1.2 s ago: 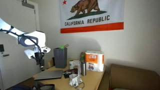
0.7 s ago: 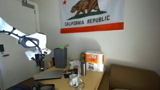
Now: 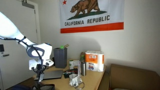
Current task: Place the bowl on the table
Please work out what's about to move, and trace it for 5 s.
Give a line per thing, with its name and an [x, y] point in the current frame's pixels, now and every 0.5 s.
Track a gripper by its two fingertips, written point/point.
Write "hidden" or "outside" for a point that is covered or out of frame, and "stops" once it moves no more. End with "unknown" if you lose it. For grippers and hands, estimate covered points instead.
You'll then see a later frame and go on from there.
dark glass bowl: [44, 89] [44, 89] [44, 89] [44, 89] [44, 89] [43, 89] [45, 87] [49, 82] [53, 75] [59, 76] [63, 82]
gripper: [39, 83]/[38, 77] outside/[37, 84] outside outside outside outside outside [48, 77]/[48, 77] [54, 69]/[54, 68] [61, 79]/[61, 78] [65, 84]/[64, 83]

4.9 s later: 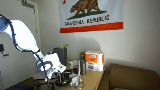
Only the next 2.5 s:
gripper: [64, 84]/[64, 83] [64, 84]/[64, 84] [62, 86]/[62, 84] [62, 88]/[62, 82] [59, 83]/[58, 77] [55, 74]/[54, 69]

